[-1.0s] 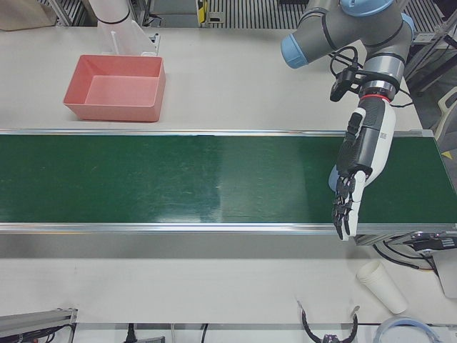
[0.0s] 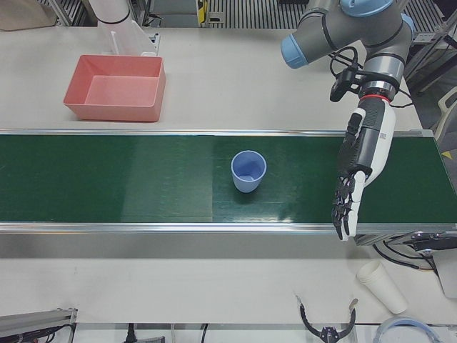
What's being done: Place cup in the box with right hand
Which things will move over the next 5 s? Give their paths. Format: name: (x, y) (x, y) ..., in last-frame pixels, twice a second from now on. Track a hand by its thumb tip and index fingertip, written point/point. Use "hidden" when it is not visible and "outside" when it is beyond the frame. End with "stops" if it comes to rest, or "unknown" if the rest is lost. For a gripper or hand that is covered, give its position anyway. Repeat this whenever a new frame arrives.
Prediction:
blue plastic cup: (248, 171) (194, 171) (140, 170) (85, 170) (34, 170) (8, 169) hidden hidden hidden hidden hidden

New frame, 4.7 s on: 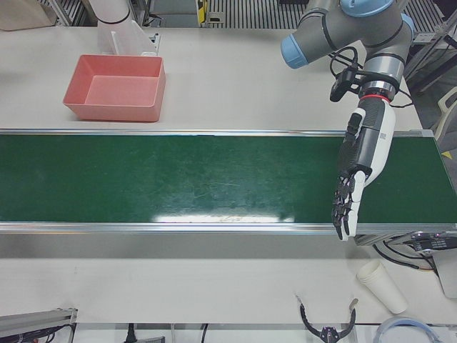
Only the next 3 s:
blue plastic cup: hidden hidden (73, 66) (108, 94) (125, 98) (141, 99) (141, 99)
left robot hand: outside outside (76, 43)/(77, 67) (91, 40)/(93, 67) (53, 48)/(51, 72) (10, 57)/(2, 77) outside

